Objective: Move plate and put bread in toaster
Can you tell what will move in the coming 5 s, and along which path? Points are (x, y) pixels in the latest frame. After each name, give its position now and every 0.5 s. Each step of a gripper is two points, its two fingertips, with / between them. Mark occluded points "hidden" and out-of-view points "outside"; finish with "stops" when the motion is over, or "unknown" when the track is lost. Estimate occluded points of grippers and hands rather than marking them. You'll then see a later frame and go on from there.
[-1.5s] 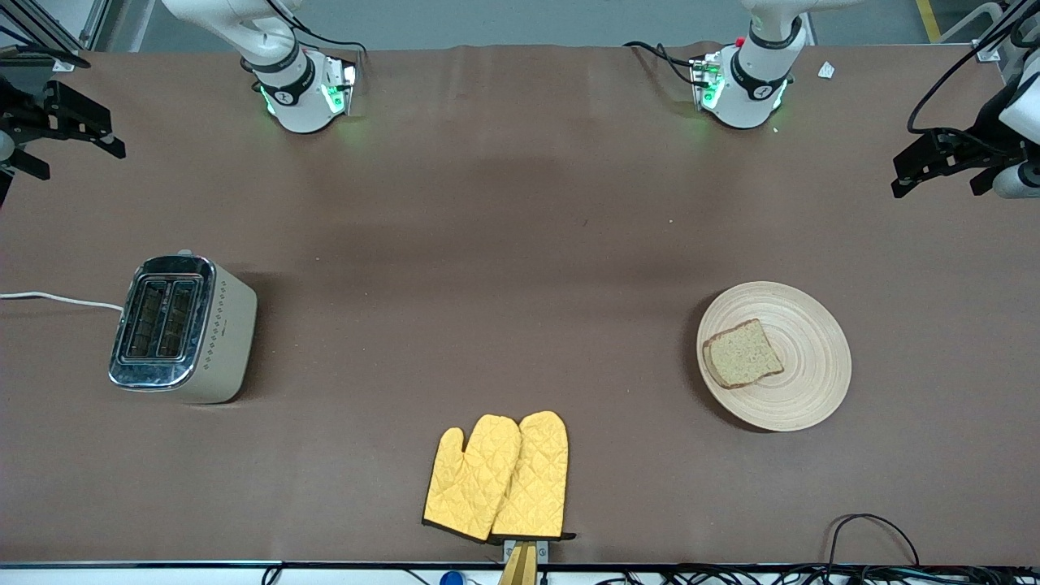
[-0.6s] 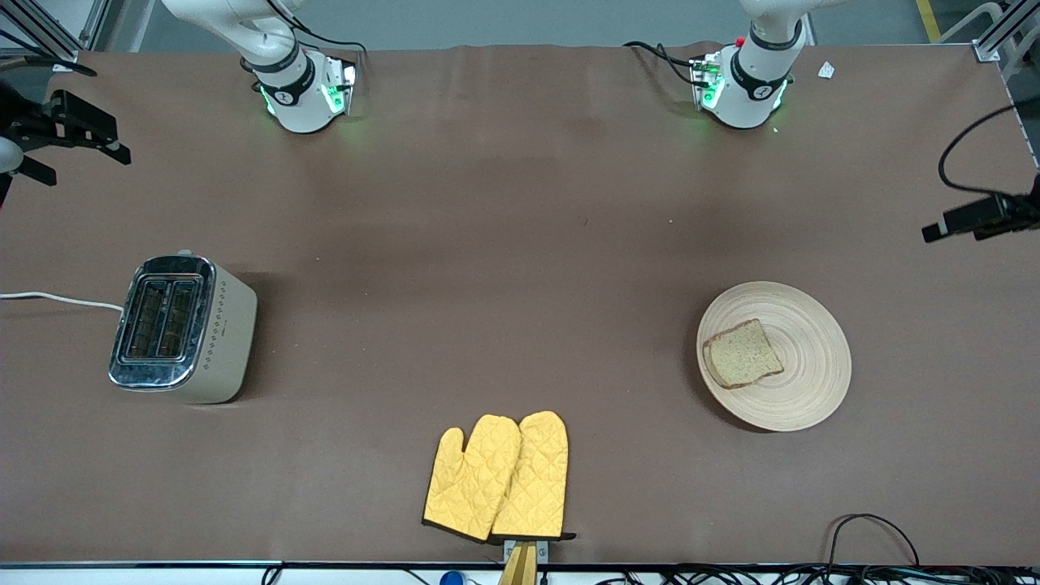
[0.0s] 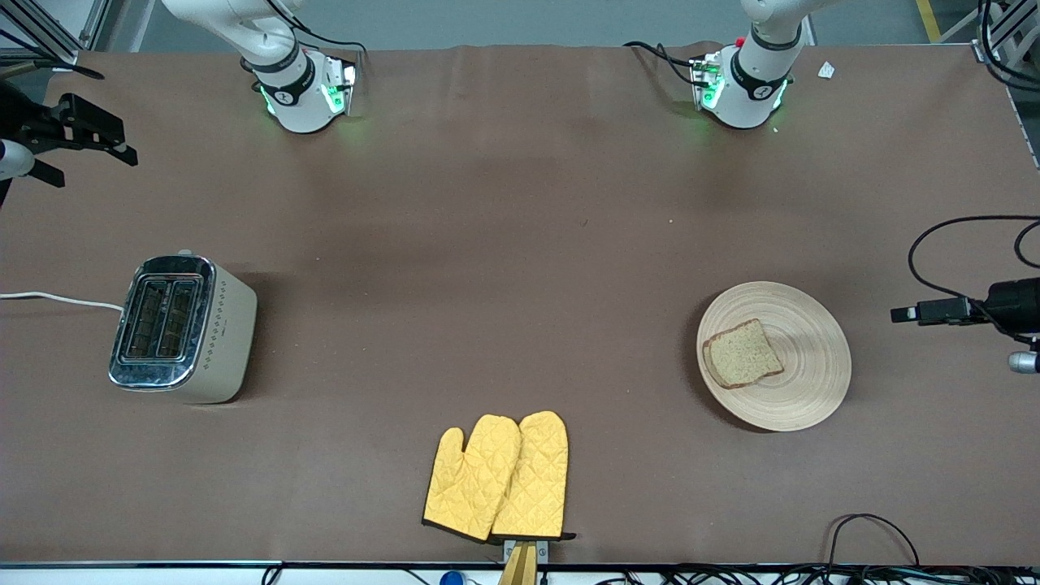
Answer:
round wooden plate: (774, 356) (774, 356) (774, 356) (774, 356) (774, 356) (774, 357) (762, 360) (712, 346) (604, 328) (521, 313) (496, 308)
slice of bread: (743, 354) (743, 354) (743, 354) (743, 354) (743, 354) (743, 355) (729, 359) (676, 344) (568, 325) (488, 310) (467, 305)
robot's left gripper: (893, 316)/(917, 320) (870, 349)/(885, 352) (852, 361)/(862, 363) (843, 362)/(851, 364) (843, 362)/(847, 364) (840, 362)/(843, 363) (836, 365)/(838, 367) (796, 358)/(796, 360) (680, 342)/(681, 344) (576, 314)/(578, 315) (561, 316)/(564, 317)
robot's right gripper: (67, 179)/(134, 159) (78, 179)/(145, 157) (87, 179)/(153, 156) (88, 179)/(154, 156) (87, 179)/(153, 156) (87, 179)/(154, 156) (87, 180)/(153, 156) (107, 179)/(173, 155) (262, 217)/(324, 203) (351, 274)/(407, 267) (363, 300)/(415, 295)

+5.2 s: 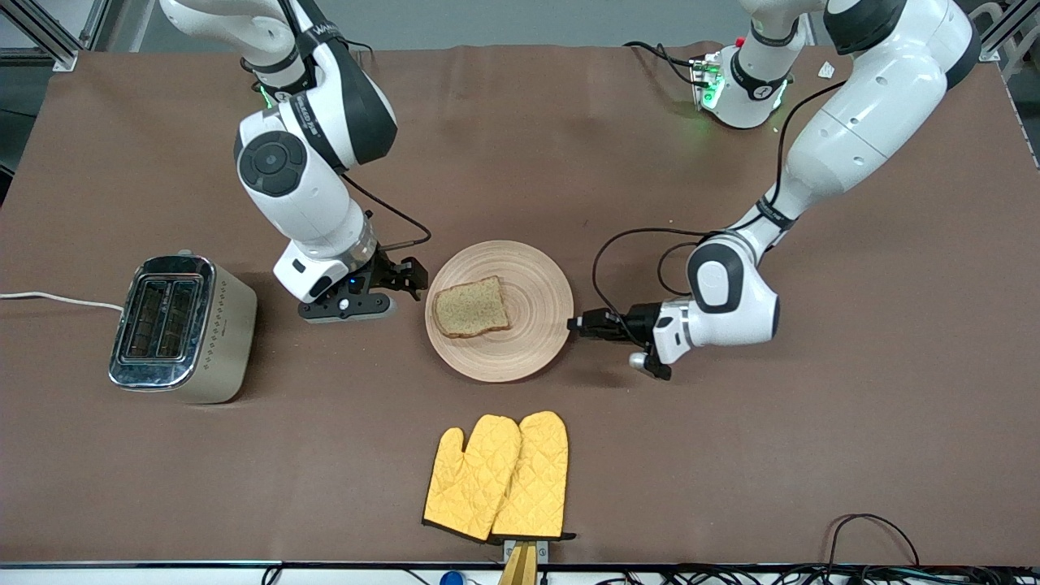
slice of bread: (471, 307) (471, 307) (471, 307) (471, 307) (471, 307) (474, 308) (477, 309) (442, 296) (384, 274) (288, 275) (182, 289)
robot's left gripper: (567, 323)/(577, 329) (643, 374)/(659, 378) (688, 377)/(716, 372) (754, 322)/(801, 318) (876, 243)/(938, 237) (907, 201)/(973, 194) (907, 197)/(974, 190) (902, 204)/(968, 197) (910, 199)/(978, 192) (913, 197)/(981, 190) (906, 202)/(974, 195)
robot's right gripper: (364, 301)/(416, 296) (416, 305)/(462, 300) (418, 308)/(456, 303) (420, 312)/(453, 307) (428, 309)/(452, 306) (435, 307)/(453, 304) (440, 312)/(452, 310) (444, 308)/(446, 308) (391, 264)/(393, 264) (246, 275)/(248, 275) (128, 274)/(131, 274)

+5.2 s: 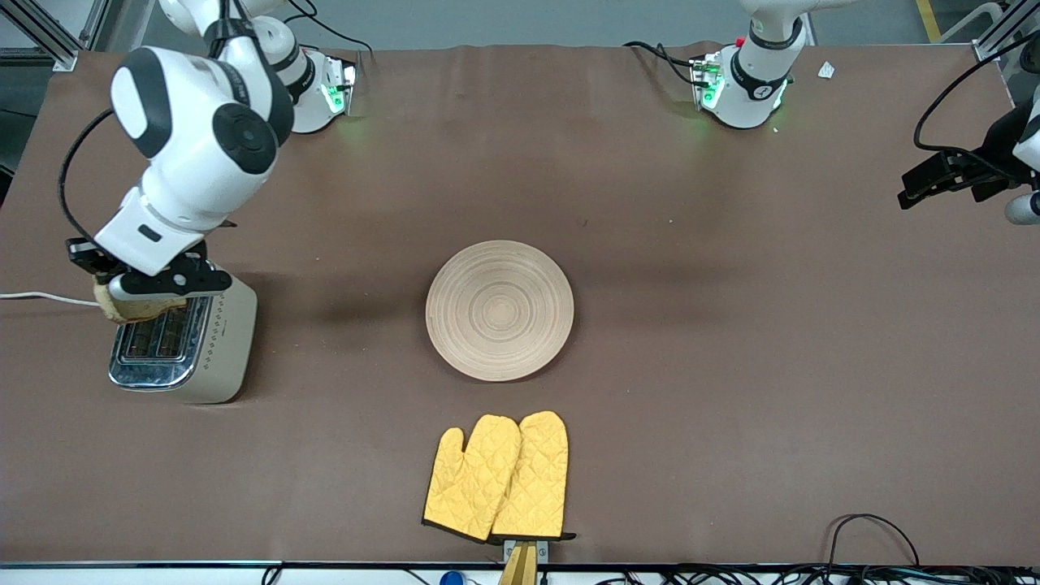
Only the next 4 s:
slice of bread: (141, 294) (116, 317) (128, 325) (140, 333) (154, 337) (174, 325) stops
robot's left gripper: (904, 202)/(971, 196) (899, 205)/(966, 199) (899, 205)/(966, 199) (898, 205)/(965, 200) (862, 210)/(930, 211) (864, 207)/(932, 210) (870, 209)/(938, 212) (873, 212)/(942, 216) (874, 217)/(943, 220)
robot's right gripper: (100, 279)/(103, 279) (71, 302)/(74, 302) (91, 317)/(93, 317) (121, 326)/(124, 326) (141, 323)/(148, 324) (165, 285)/(213, 296) (177, 215)/(246, 233) (136, 156)/(210, 176) (73, 191)/(142, 198)

